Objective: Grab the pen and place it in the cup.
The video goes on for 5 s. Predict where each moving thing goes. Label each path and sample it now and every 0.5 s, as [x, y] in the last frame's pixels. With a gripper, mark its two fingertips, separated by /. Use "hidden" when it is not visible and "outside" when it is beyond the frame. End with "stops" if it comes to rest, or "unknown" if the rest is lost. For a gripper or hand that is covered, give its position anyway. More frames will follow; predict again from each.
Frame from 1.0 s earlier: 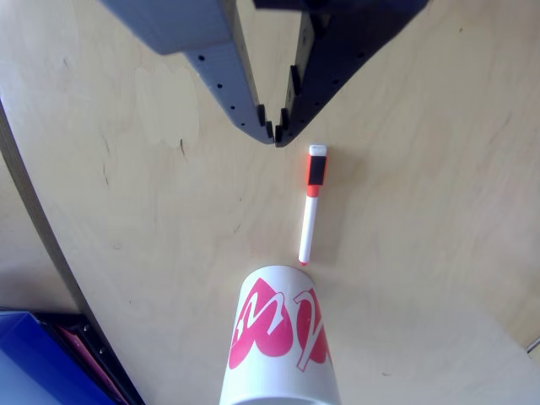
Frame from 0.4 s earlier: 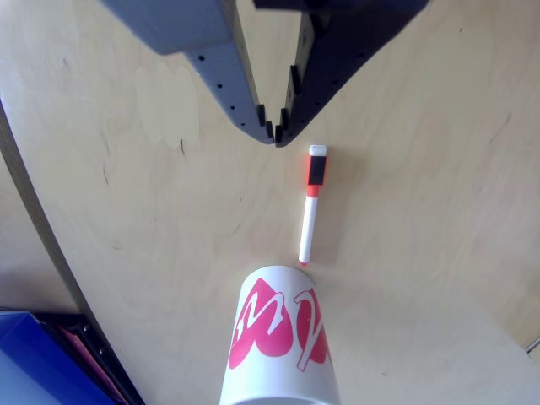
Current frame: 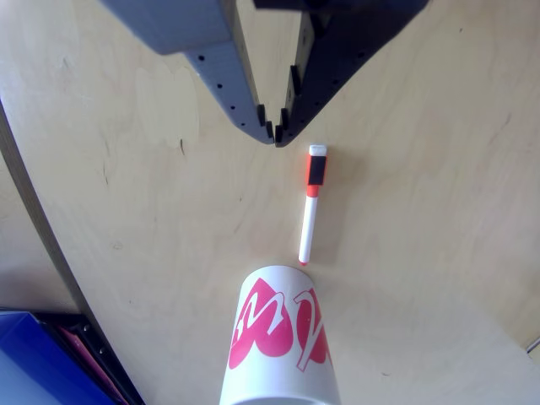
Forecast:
white and red marker pen: [310, 204] [310, 204] [310, 204] [310, 204] [310, 203] [304, 190] [289, 163] [244, 153] [252, 129] [265, 133] [261, 134]
robot gripper: [273, 143]/[278, 147] [273, 143]/[278, 147] [273, 143]/[278, 147] [273, 143]/[278, 147] [273, 143]/[278, 147] [264, 145]/[278, 147] [246, 148]/[278, 147] [223, 149]/[278, 147] stops

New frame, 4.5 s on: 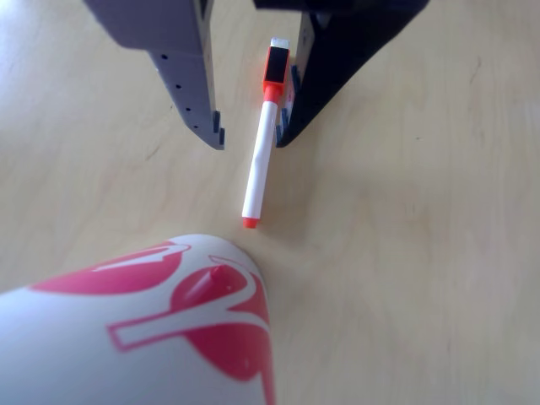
white and red marker pen: [265, 132] [261, 134] [258, 135] [262, 142] [267, 142] [267, 142] [267, 142] [267, 142] [267, 142] [272, 114] [278, 77]
robot gripper: [223, 149]/[278, 147] [222, 149]/[278, 147] [222, 149]/[278, 147] [246, 148]/[278, 147] [257, 147]/[278, 147] [257, 147]/[278, 147] [257, 147]/[278, 147] [257, 147]/[278, 147] [257, 147]/[278, 147] [237, 148]/[278, 147] [210, 149]/[278, 147]

